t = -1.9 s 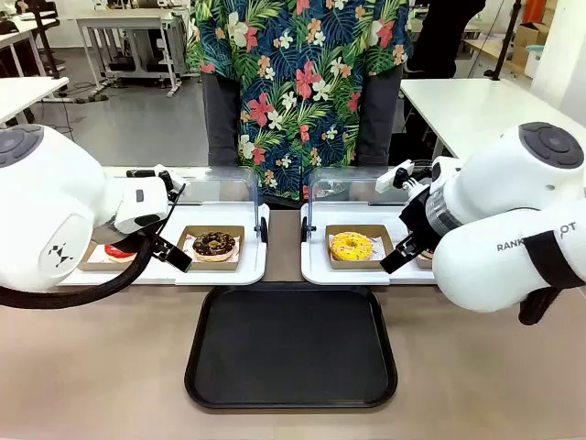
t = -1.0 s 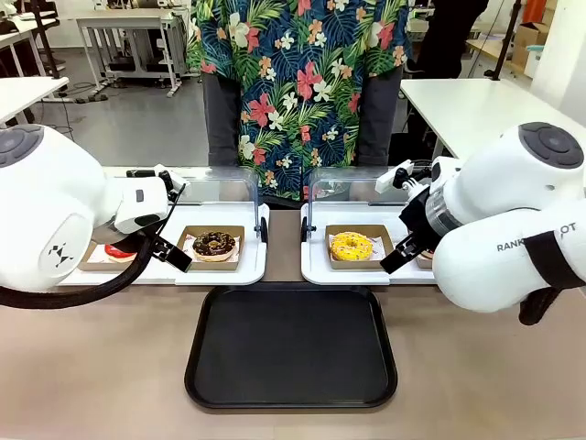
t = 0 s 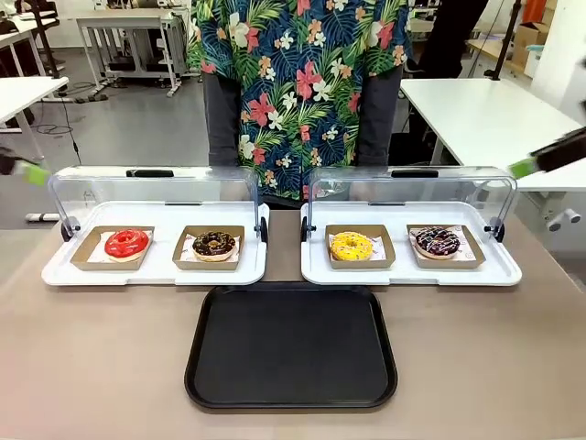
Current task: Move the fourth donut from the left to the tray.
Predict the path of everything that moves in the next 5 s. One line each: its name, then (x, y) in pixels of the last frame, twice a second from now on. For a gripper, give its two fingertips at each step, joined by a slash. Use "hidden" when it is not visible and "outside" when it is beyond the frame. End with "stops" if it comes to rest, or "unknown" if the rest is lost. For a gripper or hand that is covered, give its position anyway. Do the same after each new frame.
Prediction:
robot's left gripper: (50, 181)/(39, 169) outside outside outside stops
robot's right gripper: (517, 162)/(498, 173) (569, 163)/(570, 173) (575, 166)/(580, 175) stops

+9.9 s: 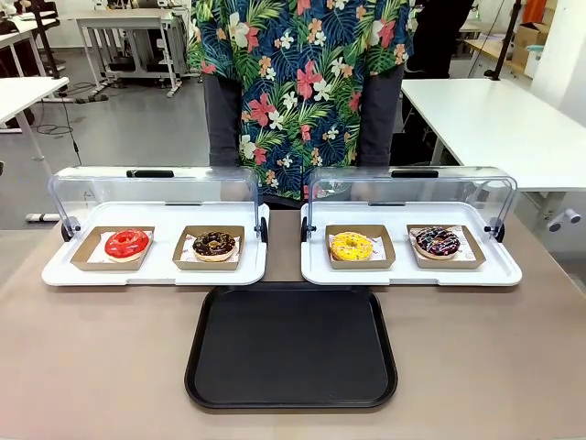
robot's right gripper: (578, 169)/(583, 177) (578, 169)/(583, 177) (578, 169)/(583, 177) (578, 169)/(583, 177) (578, 169)/(583, 177) (578, 169)/(583, 177) (578, 169)/(583, 177) (578, 169)/(583, 177) (543, 169)/(545, 187) (487, 200)/(493, 232) (479, 216)/(488, 251)

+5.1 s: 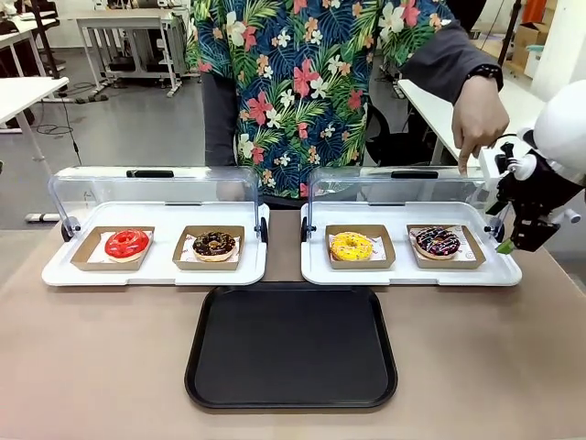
chocolate sprinkle donut in cardboard box: (445, 247) (445, 247) (445, 247) (445, 247) (445, 247) (445, 247) (442, 245) (440, 241) (441, 230) (423, 228) (380, 241)
robot's right gripper: (480, 215)/(489, 250) (478, 218)/(488, 252) (466, 223)/(475, 257) (458, 234)/(469, 268) (454, 251)/(459, 265) (458, 259)/(459, 262) (458, 263)/(458, 264) (458, 263)/(458, 264) (461, 252)/(461, 253) (446, 251)/(447, 252) (400, 264)/(400, 264)

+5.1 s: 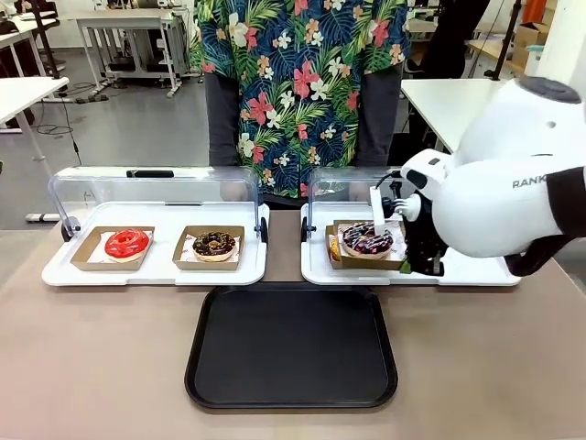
chocolate sprinkle donut in cardboard box: (371, 244) (372, 245) (333, 259) (299, 274) (283, 299) (273, 318) (272, 325) stops
robot's right gripper: (393, 269)/(394, 270) (395, 269)/(395, 270) (364, 277)/(364, 278) (318, 306)/(318, 307) (302, 335)/(302, 336) (297, 351)/(297, 352) (297, 357)/(297, 358) (297, 335)/(298, 376) (297, 335)/(294, 377) (306, 309)/(303, 364) (306, 312)/(305, 366)

